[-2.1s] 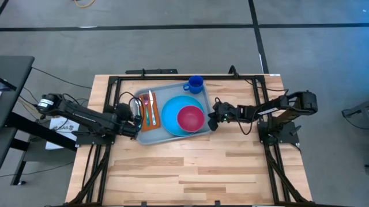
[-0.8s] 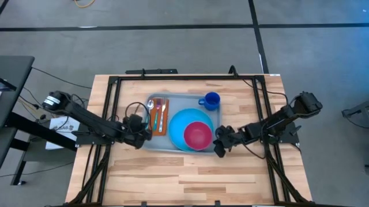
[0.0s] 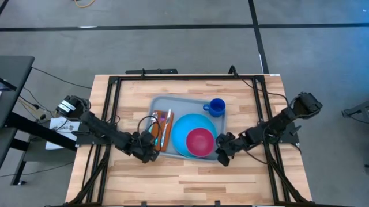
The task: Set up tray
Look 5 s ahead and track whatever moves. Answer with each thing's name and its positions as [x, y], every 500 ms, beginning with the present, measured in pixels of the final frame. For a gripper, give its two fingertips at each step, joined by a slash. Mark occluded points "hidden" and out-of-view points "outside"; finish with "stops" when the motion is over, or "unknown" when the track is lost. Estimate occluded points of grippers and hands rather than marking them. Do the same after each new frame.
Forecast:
gray tray: [186, 128] [190, 129] [190, 132] [191, 136] stops
light blue plate: [194, 136] [197, 137] [198, 140] [200, 144] [201, 142] stops
pink bowl: [200, 142] [204, 144] [205, 146] [208, 151] [209, 148] [207, 146] [205, 146] [204, 147] [202, 145] [199, 141] [198, 140]
dark blue mug: [216, 108] [219, 109] [219, 111] [222, 115] [221, 112] stops
orange napkin: [161, 131] [165, 132] [164, 136] [166, 140] stops
teal-handled spoon: [152, 128] [156, 129] [156, 133] [158, 137] stops
teal-handled fork: [160, 128] [162, 129] [163, 133] [165, 138] stops
table knife: [166, 128] [168, 129] [169, 133] [171, 138] stops
robot's left gripper: [153, 146]/[153, 146] [157, 144]/[157, 144] [162, 156]/[162, 156] [161, 163]/[161, 163] [163, 150]/[163, 150] [168, 137]/[168, 137] [168, 134]/[168, 134] [166, 133]/[166, 133] [166, 132]/[166, 132] [165, 132]/[165, 132] [151, 124]/[151, 124]
robot's right gripper: [218, 152]/[218, 152] [220, 153]/[220, 153] [221, 155]/[221, 155] [224, 159]/[224, 159] [225, 154]/[225, 154] [223, 145]/[223, 145] [217, 141]/[217, 141] [226, 152]/[226, 152] [213, 161]/[213, 161] [208, 153]/[208, 153] [217, 158]/[217, 158]

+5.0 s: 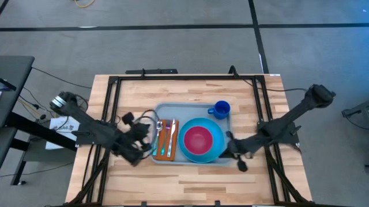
robot's left gripper: [151, 124]/[151, 124] [133, 119]/[133, 119] [131, 121]/[131, 121] [132, 123]/[132, 123] [134, 128]/[134, 128] [134, 129]/[134, 129] [132, 129]/[132, 129] [135, 166]/[135, 166] [141, 150]/[141, 150] [136, 141]/[136, 141] [143, 130]/[143, 130]
robot's right gripper: [217, 158]/[217, 158] [233, 141]/[233, 141] [239, 134]/[239, 134] [235, 129]/[235, 129] stops

